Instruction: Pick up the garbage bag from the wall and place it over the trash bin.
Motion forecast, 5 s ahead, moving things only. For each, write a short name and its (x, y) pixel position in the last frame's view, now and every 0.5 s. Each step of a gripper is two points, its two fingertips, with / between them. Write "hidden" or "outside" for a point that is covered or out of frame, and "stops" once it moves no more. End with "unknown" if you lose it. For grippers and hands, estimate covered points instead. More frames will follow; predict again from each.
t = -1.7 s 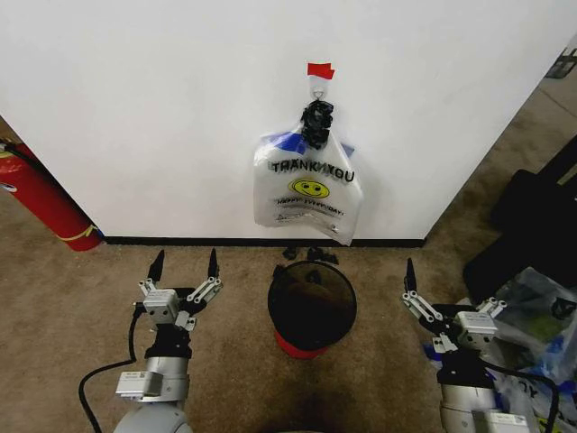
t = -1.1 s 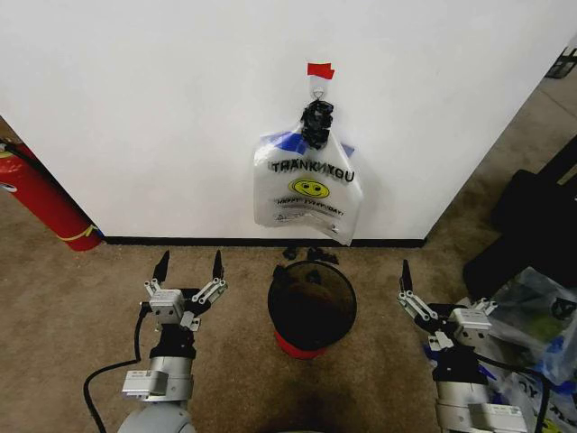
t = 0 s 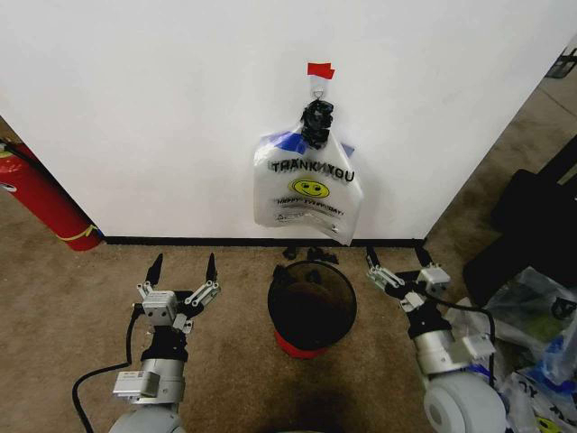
translucent smiley plastic bag with blue tape: (308, 183) (308, 183) (308, 183) (308, 183) (308, 183) (308, 183) (309, 182) (312, 179) (325, 180) (338, 193) (347, 200)
robot's left gripper: (163, 256)/(211, 255) (161, 259)/(208, 257) (162, 262)/(208, 260) (154, 263)/(202, 261) (152, 264)/(199, 261) (151, 263)/(199, 260) (151, 263)/(199, 260) (153, 262)/(201, 259) (154, 263)/(202, 260) (163, 262)/(209, 260) (163, 258)/(210, 256)
robot's right gripper: (411, 239)/(371, 242) (383, 223)/(347, 226) (358, 188)/(325, 191) (336, 165)/(306, 165) (322, 140)/(297, 136) (315, 137)/(307, 135) (317, 138)/(317, 138) (328, 167)/(328, 167) (332, 195)/(332, 195) (358, 230)/(358, 230) (374, 254)/(373, 254)

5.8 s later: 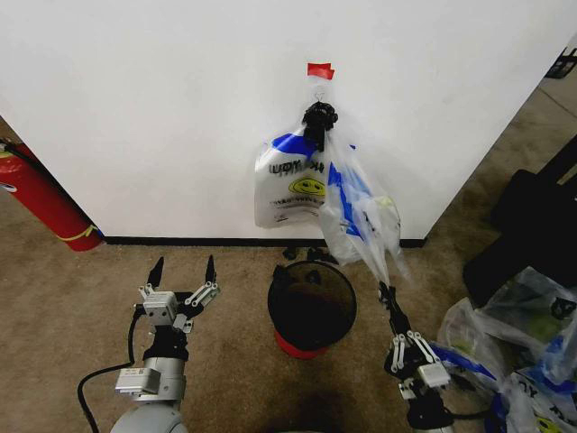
translucent smiley plastic bag with blue tape: (361, 211) (363, 210) (366, 209) (368, 208) (367, 208) (366, 208) (365, 208) (365, 208) (359, 207) (338, 210) (318, 208)
robot's left gripper: (164, 259)/(210, 257) (163, 262)/(209, 260) (177, 260)/(221, 259) (214, 240)/(256, 244) (276, 212)/(313, 218) (311, 180)/(338, 177) (327, 184)/(349, 186) (330, 183)/(336, 183) (320, 172)/(320, 172) (321, 180)/(321, 180) (306, 178)/(306, 178)
robot's right gripper: (394, 305)/(393, 305) (416, 325)/(416, 325) (417, 295)/(417, 295) (404, 254)/(404, 254) (398, 256)/(398, 256) (400, 258)/(400, 258) (403, 257)/(402, 257) (403, 257)/(403, 257) (406, 258)/(405, 258) (437, 262)/(417, 266) (469, 250)/(420, 265)

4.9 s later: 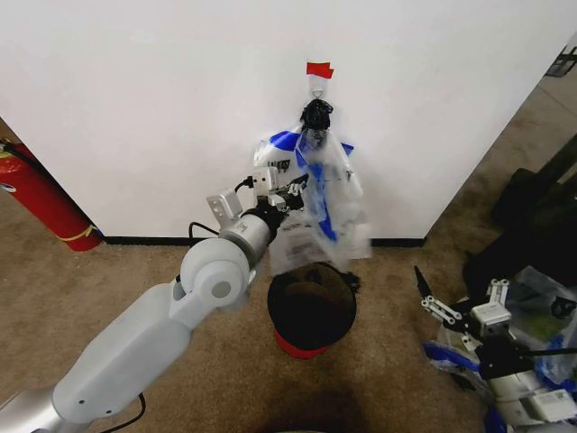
translucent smiley plastic bag with blue tape: (321, 212) (307, 193) (305, 193) (305, 192) (305, 191) (305, 190) (305, 189) (312, 191) (331, 200) (331, 225) (325, 225)
robot's left gripper: (306, 177)/(307, 177) (315, 183)/(315, 183) (304, 181)/(304, 181) (304, 182)/(305, 182) (304, 182)/(304, 182) (305, 183)/(305, 183) (302, 182)/(302, 182) (285, 186)/(285, 186) (278, 197)/(278, 197) (266, 222)/(266, 222) (237, 209)/(237, 208)
robot's right gripper: (466, 257)/(421, 271) (441, 204)/(399, 233) (374, 196)/(348, 228) (325, 198)/(306, 229) (315, 201)/(303, 226) (305, 202)/(298, 219) (304, 205)/(303, 205) (350, 196)/(350, 197) (388, 203)/(388, 203) (400, 238)/(400, 238) (410, 218)/(410, 218)

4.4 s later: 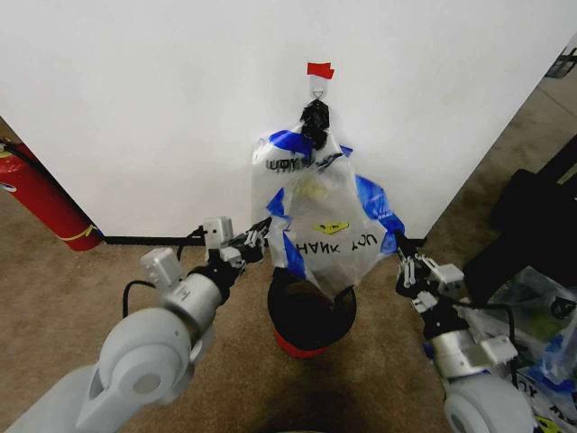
translucent smiley plastic bag with blue tape: (332, 226) (326, 221) (317, 242) (309, 260) (309, 275) (310, 289) (315, 306) (317, 312) (313, 310) stops
robot's left gripper: (269, 220)/(269, 220) (244, 214)/(244, 214) (239, 228)/(239, 228) (256, 247)/(256, 247) (262, 269)/(262, 269) (251, 285)/(251, 285) (250, 305)/(250, 305) (261, 310)/(261, 310) (255, 315)/(255, 315) (243, 322)/(243, 322) (247, 317)/(247, 317)
robot's right gripper: (399, 235)/(399, 235) (413, 216)/(413, 216) (391, 227)/(391, 227) (361, 247)/(360, 247) (338, 280)/(338, 280) (365, 302)/(365, 302) (384, 316)/(384, 316) (382, 323)/(382, 323) (375, 320)/(375, 320) (372, 320)/(372, 320) (370, 320)/(370, 320)

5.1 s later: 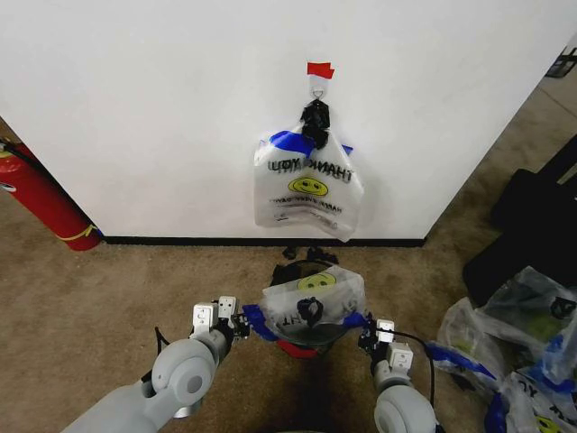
black mesh trash bin with red base: (311, 309) (311, 309) (311, 309) (311, 309) (311, 309) (311, 309) (311, 309) (311, 309) (311, 309) (306, 307) (299, 304)
robot's left gripper: (247, 314)/(247, 314) (247, 315)/(254, 316) (229, 318)/(257, 319) (221, 308)/(260, 309) (232, 294)/(271, 298) (253, 261)/(290, 272) (279, 247)/(306, 262) (281, 251)/(303, 268) (287, 260)/(299, 271) (296, 267)/(297, 268) (285, 271)/(286, 272)
robot's right gripper: (369, 319)/(369, 319) (373, 316)/(372, 316) (398, 318)/(383, 318) (434, 315)/(395, 317) (453, 327)/(413, 336) (475, 309)/(433, 319) (503, 309)/(453, 311) (504, 310)/(453, 313) (506, 306)/(454, 308) (508, 306)/(456, 307) (511, 308)/(460, 305)

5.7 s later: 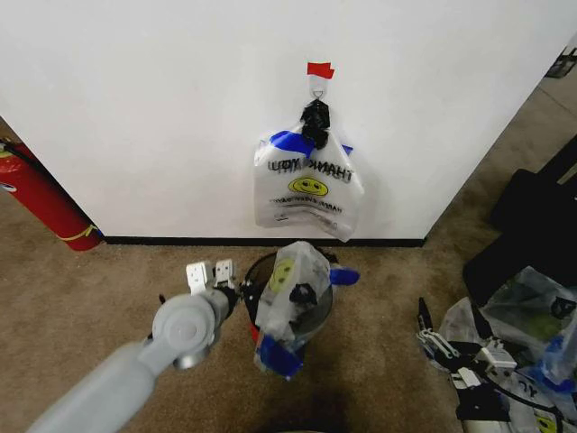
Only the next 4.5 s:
robot's left gripper: (251, 281)/(252, 281) (245, 288)/(246, 288) (244, 290)/(252, 287) (229, 265)/(256, 263) (292, 282)/(322, 312) (295, 294)/(321, 324) (300, 296)/(316, 314) (305, 309)/(306, 310) (300, 295)/(300, 295) (306, 289)/(306, 289)
robot's right gripper: (471, 306)/(426, 302) (446, 305)/(403, 300) (440, 308)/(396, 303) (441, 309)/(398, 303) (468, 318)/(423, 306) (469, 318)/(424, 306) (468, 317)/(423, 304) (463, 317)/(419, 304) (419, 311)/(382, 301) (374, 302)/(342, 299)

